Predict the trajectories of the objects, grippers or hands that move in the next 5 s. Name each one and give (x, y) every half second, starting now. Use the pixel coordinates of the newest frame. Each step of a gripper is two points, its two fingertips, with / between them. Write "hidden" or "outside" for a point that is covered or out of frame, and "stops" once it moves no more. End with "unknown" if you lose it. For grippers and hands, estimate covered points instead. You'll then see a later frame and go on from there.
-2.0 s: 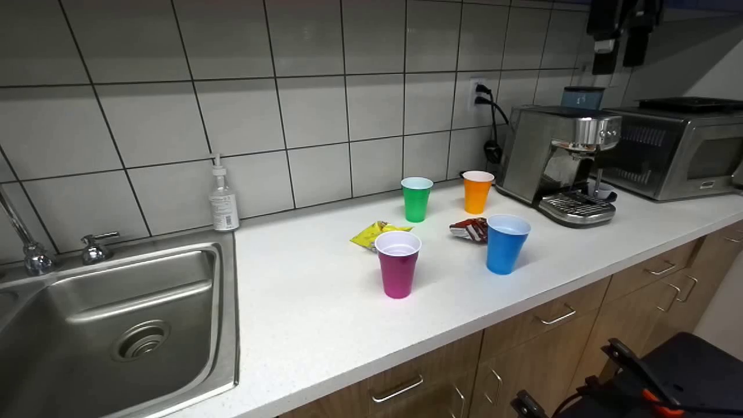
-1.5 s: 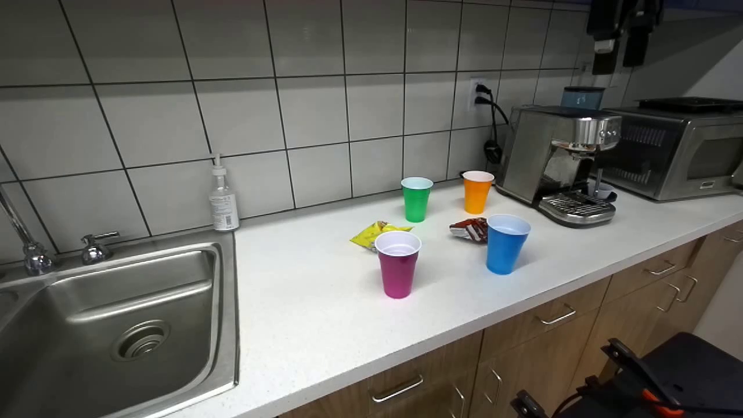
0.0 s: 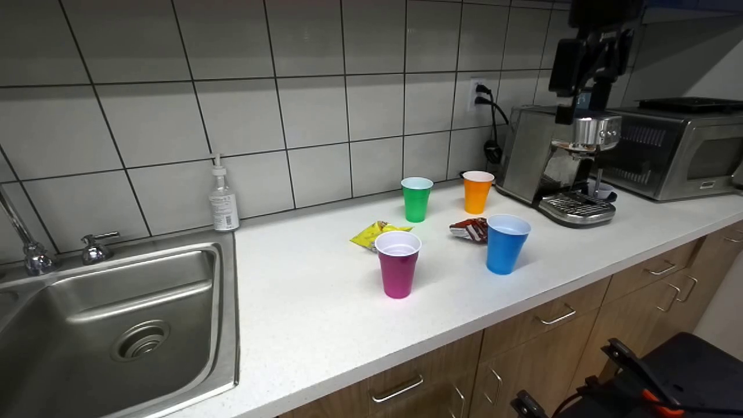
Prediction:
gripper: (594, 110)/(567, 123) (578, 137)/(550, 152) (554, 160)/(528, 176) (527, 174)/(501, 190) (503, 182)/(476, 198) (485, 183)/(459, 198) (467, 180)/(442, 194) (449, 181)/(424, 195) (435, 182)/(411, 195) (427, 184)/(403, 196) (422, 188)/(398, 198)

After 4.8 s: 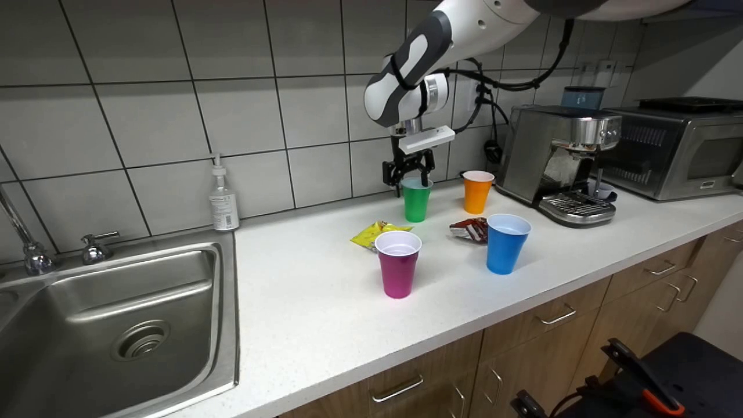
green plastic cup: (416, 199) (416, 199) (416, 199) (416, 199) (416, 199) (417, 199) (420, 200) (425, 202) (431, 204) (434, 211) (436, 216)
gripper: (424, 187)/(399, 198) (420, 189)/(395, 199) (417, 189)/(393, 199) (412, 194)/(396, 200) (406, 196)/(404, 197) (408, 196)/(407, 196) (409, 194)/(408, 195) (414, 195)/(413, 196) (420, 199)/(419, 200) (422, 204)/(421, 204) (424, 210)/(423, 210)

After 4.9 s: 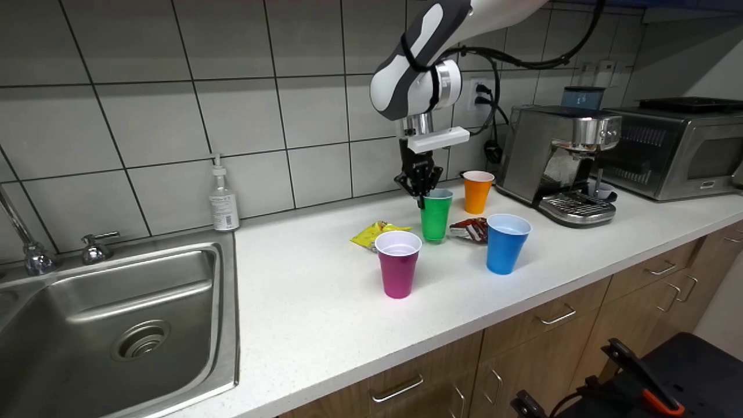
green plastic cup: (435, 215) (438, 218) (441, 221) (446, 218) (450, 214) (454, 197) (468, 185) (488, 186) (500, 188) (509, 192) (512, 201)
gripper: (424, 208)/(423, 209) (426, 212)/(425, 213) (430, 215)/(428, 215) (435, 217)/(433, 217) (438, 208)/(437, 208) (443, 190)/(442, 191) (458, 177)/(457, 178) (480, 177)/(479, 178) (494, 181)/(493, 182) (500, 185)/(499, 186) (503, 195)/(501, 195)

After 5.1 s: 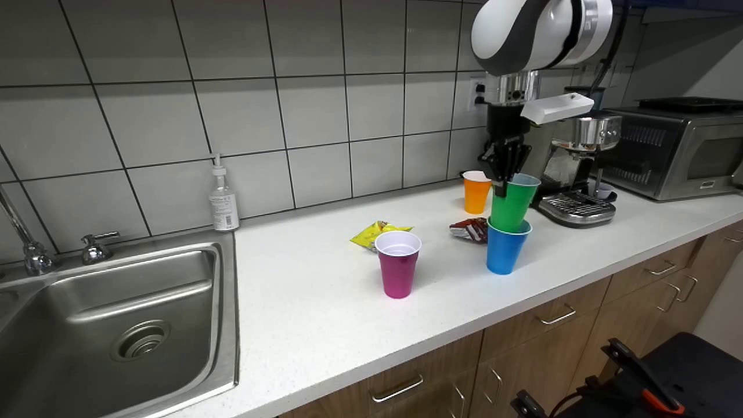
green plastic cup: (512, 202) (513, 209) (511, 217) (506, 224) (506, 239) stops
gripper: (503, 196)/(502, 196) (506, 202)/(505, 203) (503, 211)/(502, 212) (496, 218)/(495, 218) (499, 215)/(487, 222) (503, 205)/(480, 218) (499, 193)/(475, 205) (493, 182)/(467, 192) (485, 179)/(458, 189) (479, 178)/(453, 187) (480, 174)/(453, 181)

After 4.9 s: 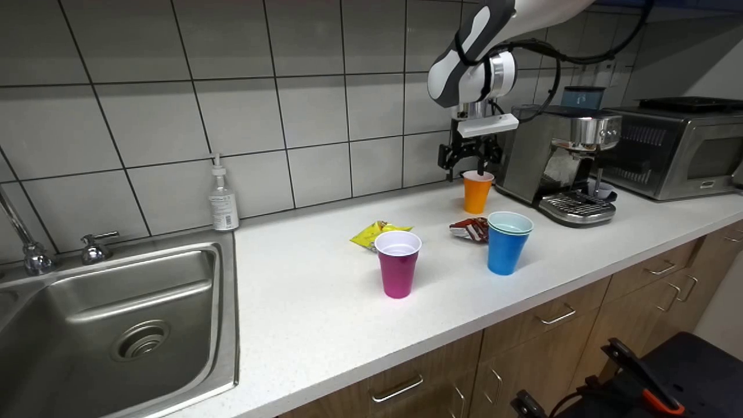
orange plastic cup: (477, 192) (477, 192) (477, 192) (477, 192) (477, 192) (479, 192) (479, 192) (479, 190) (481, 188) (485, 190) (495, 196)
gripper: (480, 175)/(452, 182) (481, 174)/(454, 179) (482, 175)/(455, 180) (482, 179)/(455, 184) (479, 184)/(459, 188) (472, 188)/(467, 189) (470, 188)/(469, 188) (470, 184)/(469, 184) (472, 182)/(471, 183) (476, 182)/(475, 182) (486, 189)/(485, 189)

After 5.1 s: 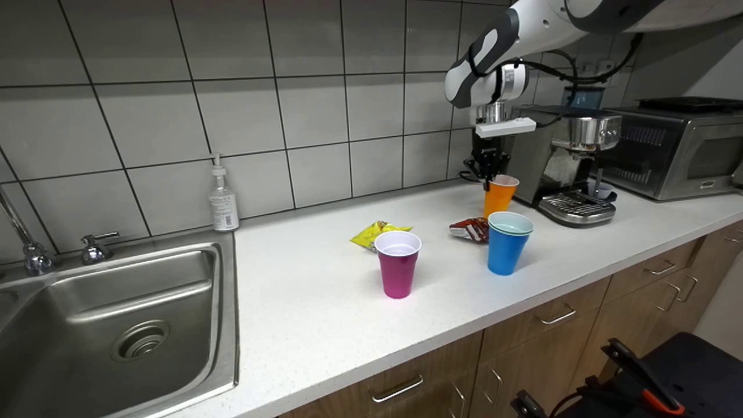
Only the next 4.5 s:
orange plastic cup: (498, 199) (515, 206) (531, 211) (538, 207) (546, 202) (549, 195) (541, 185) (531, 179) (519, 183) (517, 189)
gripper: (490, 191)/(489, 192) (506, 198)/(505, 198) (520, 202)/(519, 202) (534, 203)/(533, 203) (540, 198)/(538, 198) (540, 186)/(538, 186) (533, 172)/(531, 173) (522, 169)/(520, 169) (508, 174)/(507, 175) (508, 180)/(507, 181)

